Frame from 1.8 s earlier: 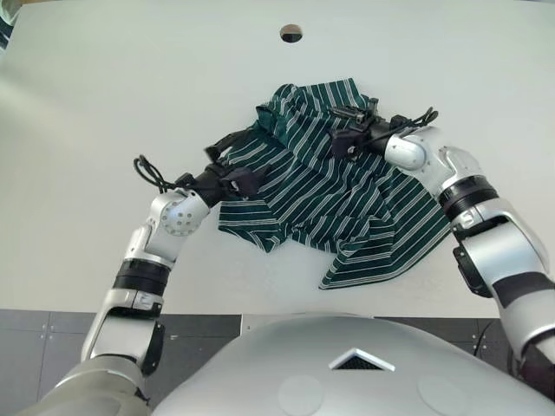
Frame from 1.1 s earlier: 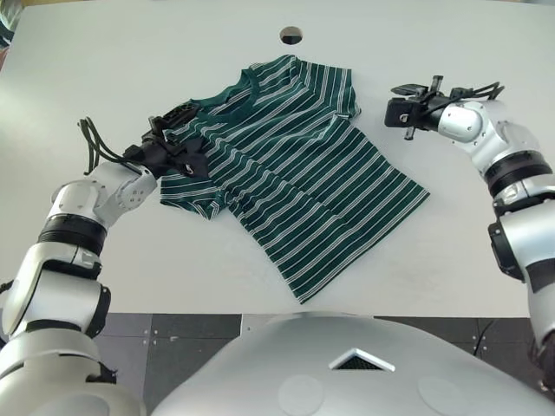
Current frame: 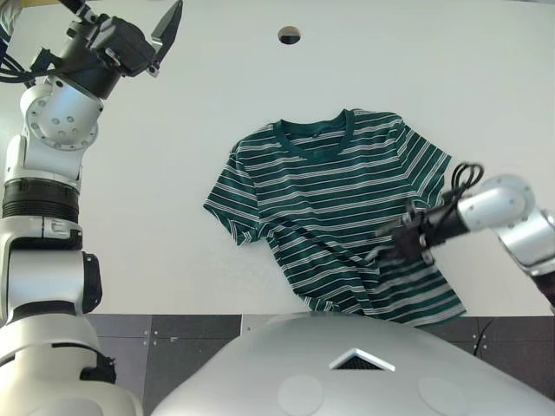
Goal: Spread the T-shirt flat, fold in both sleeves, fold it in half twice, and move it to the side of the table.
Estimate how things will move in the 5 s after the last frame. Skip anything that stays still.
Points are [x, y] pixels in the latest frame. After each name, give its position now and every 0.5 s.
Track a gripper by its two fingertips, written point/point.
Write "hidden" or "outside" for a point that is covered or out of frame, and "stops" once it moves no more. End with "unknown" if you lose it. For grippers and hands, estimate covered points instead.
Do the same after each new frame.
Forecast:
green striped T-shirt: [336, 208] [334, 207] [349, 200] [363, 193] [378, 185] [378, 185] [378, 185] [363, 184] [345, 181] [299, 166] [303, 167]
left gripper: [117, 0]/[181, 0] [114, 0]/[180, 3] [155, 55]/[210, 61] [197, 111]/[239, 118] [238, 166]/[268, 176] [262, 147]/[272, 152] [264, 150]/[268, 154] [245, 147]/[249, 150] [223, 140]/[227, 143] [179, 116]/[183, 120] [205, 91]/[209, 94]
right gripper: [375, 232]/[366, 258] [364, 125]/[364, 157] outside outside outside outside outside outside outside outside outside

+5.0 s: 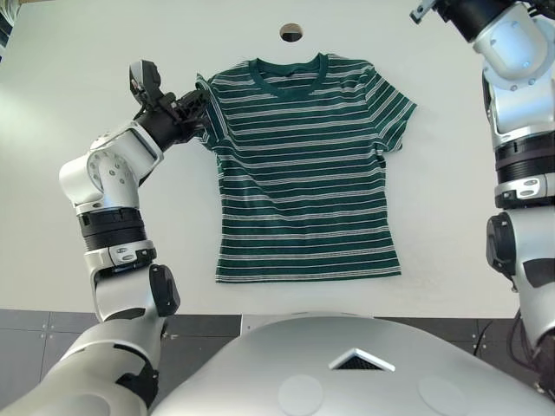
left gripper: [205, 91]/[209, 94] [236, 94]/[240, 97] [257, 82]/[262, 85] [236, 36]/[242, 36] [215, 26]/[220, 26] [196, 16]/[201, 17] [196, 12]/[201, 13] [200, 10]/[205, 11] [210, 12]/[215, 13] [218, 90]/[222, 102] [228, 226]/[230, 256]
right gripper: outside outside outside [410, 90]/[400, 102] [403, 103]/[397, 111] [396, 115]/[394, 118] [378, 106]/[375, 110] [356, 113]/[353, 116] [335, 130]/[331, 134] [359, 159]/[357, 171] [415, 215]/[414, 239]

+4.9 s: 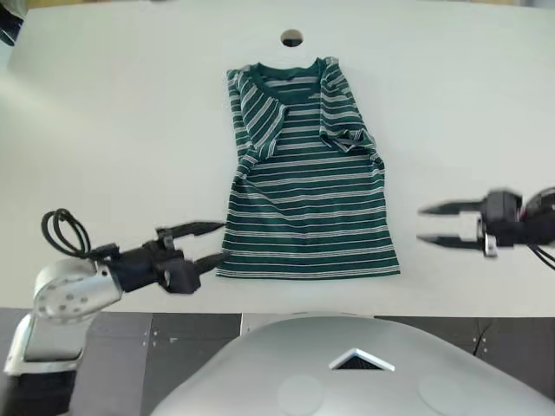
green striped T-shirt: [304, 173] [304, 174] [304, 174] [305, 182] [308, 202] [310, 213] [306, 193] [302, 172] [300, 158] [310, 169] [317, 176]
left gripper: [225, 224]/[228, 255] [236, 234]/[235, 261] [247, 243]/[243, 268] [255, 261]/[249, 282] [257, 293]/[253, 308] [253, 301]/[252, 311] [227, 214]/[231, 227] [200, 127]/[210, 142] [191, 69]/[204, 83] [250, 121]/[255, 130] [273, 158]/[273, 166]
right gripper: [418, 211]/[416, 237] [402, 227]/[403, 247] [386, 243]/[389, 257] [381, 261]/[385, 270] [392, 280]/[396, 289] [400, 280]/[402, 290] [392, 205]/[389, 219] [385, 130]/[377, 147] [375, 83]/[365, 102] [354, 148]/[355, 164] [350, 186]/[356, 205]

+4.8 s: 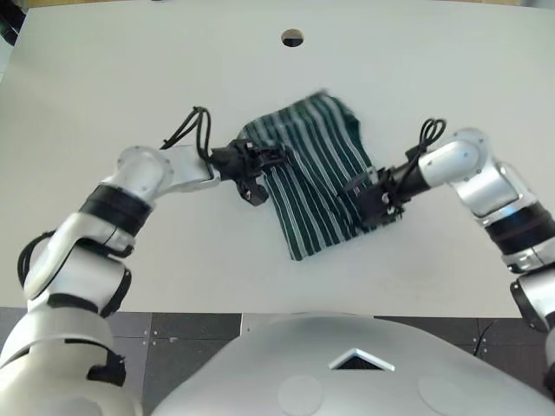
green striped T-shirt: [317, 176] [318, 176] [320, 175] [321, 175] [321, 175] [321, 175] [320, 176] [315, 186] [309, 196] [307, 196] [308, 182]
left gripper: [286, 153]/[286, 159] [254, 165]/[252, 178] [222, 178]/[218, 198] [249, 211]/[244, 239] [276, 206]/[271, 227] [274, 217]/[271, 225] [274, 215]/[271, 220] [262, 206]/[262, 213] [251, 196]/[253, 206] [231, 169]/[237, 179] [195, 114]/[210, 123]
right gripper: [342, 188]/[349, 201] [363, 183]/[366, 210] [384, 177]/[383, 219] [384, 193]/[391, 243] [357, 175]/[364, 216] [353, 198]/[360, 216] [350, 205]/[357, 212] [351, 193]/[355, 204] [351, 182]/[353, 196] [344, 166]/[344, 185] [326, 143]/[327, 172]

